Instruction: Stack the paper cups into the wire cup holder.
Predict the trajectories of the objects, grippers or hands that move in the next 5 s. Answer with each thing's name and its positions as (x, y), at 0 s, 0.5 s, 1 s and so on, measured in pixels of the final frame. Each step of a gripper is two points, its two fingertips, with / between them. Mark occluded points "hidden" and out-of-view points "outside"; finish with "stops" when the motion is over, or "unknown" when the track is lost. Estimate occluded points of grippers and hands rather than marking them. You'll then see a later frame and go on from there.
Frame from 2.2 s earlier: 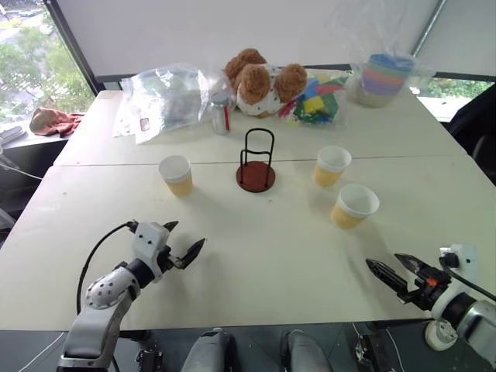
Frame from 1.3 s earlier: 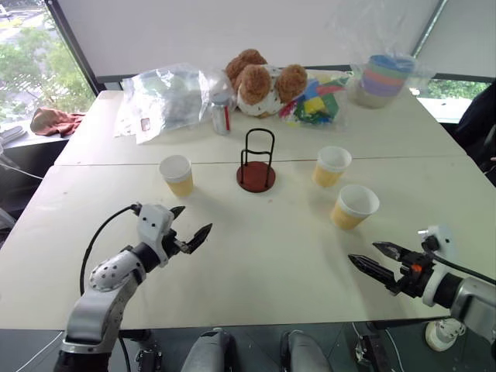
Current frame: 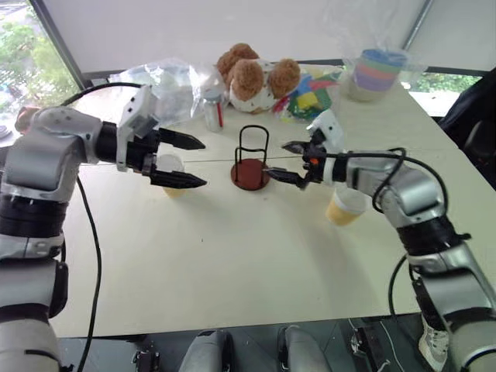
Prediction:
wire cup holder with wooden base: (250, 162) (251, 159) (252, 161) (255, 174) (261, 183) (249, 192) (247, 198) stops
yellow and white paper cup: (348, 203) (348, 203) (348, 203) hidden hidden (347, 202) (347, 202) (347, 202) (347, 202) (349, 202) (338, 142)
left gripper: (205, 146)/(207, 183) (189, 154)/(195, 187) (182, 156)/(189, 187) (182, 155)/(190, 186) (186, 160)/(193, 190) (188, 160)/(195, 190) (191, 161)/(197, 190) (206, 171)/(207, 203) (215, 181)/(215, 216) (213, 184)/(216, 221) (195, 177)/(200, 210)
right gripper: (281, 146)/(262, 170) (265, 145)/(255, 158) (254, 149)/(254, 153) (252, 163)/(254, 168) (258, 177)/(260, 181) (247, 185)/(247, 189) (249, 181)/(232, 193) (333, 167)/(314, 181) (380, 168)/(365, 182) (365, 185)/(357, 192) (349, 120)/(345, 124)

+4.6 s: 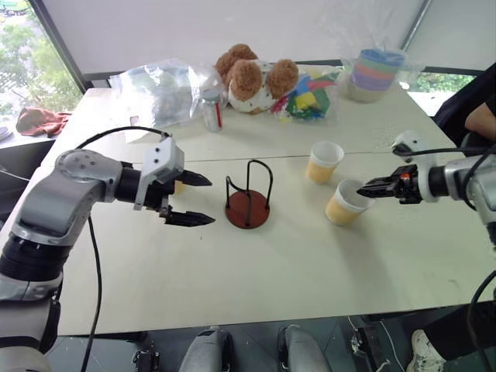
yellow and white paper cup: (350, 202) (336, 126) (282, 155) (248, 191) (250, 193) (247, 193) (245, 194) (246, 194) stops
yellow and white paper cup: (324, 162) (321, 161) (323, 161) (324, 161) (323, 162) (322, 160) (320, 158) (297, 153) (260, 146) (259, 163) (253, 184)
left gripper: (212, 184)/(215, 220) (191, 175)/(196, 208) (186, 175)/(194, 205) (185, 175)/(196, 204) (191, 164)/(201, 194) (196, 161)/(206, 191) (200, 159)/(211, 189) (196, 163)/(208, 192) (190, 170)/(201, 199) (191, 171)/(203, 200) (190, 163)/(203, 192)
right gripper: (362, 187)/(357, 191) (346, 104)/(343, 108) (285, 131)/(282, 137) (254, 140)/(252, 158) (329, 136)/(323, 153) (326, 147)/(320, 159) (322, 157)/(318, 165) (302, 153)/(297, 164) (271, 146)/(265, 160) (269, 162)/(264, 177) (259, 152)/(269, 181)

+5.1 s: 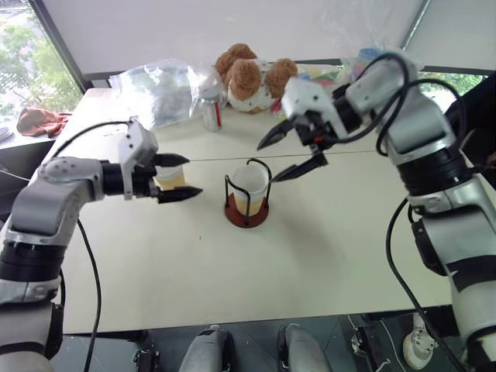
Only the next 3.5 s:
yellow and white paper cup: (169, 174) (169, 174) (169, 174) (168, 172) (222, 155) (253, 156) (257, 175) (259, 182)
left gripper: (190, 160)/(203, 190) (155, 149)/(167, 181) (166, 156)/(172, 187) (171, 173)/(175, 181) (220, 152)/(225, 165) (249, 146)/(251, 162) (259, 133)/(252, 159) (259, 98)/(254, 132)
right gripper: (257, 149)/(270, 181) (308, 146)/(305, 173) (312, 170)/(300, 195) (298, 195)/(288, 221) (328, 182)/(314, 210) (345, 177)/(328, 204) (343, 177)/(326, 203) (346, 174)/(329, 199)

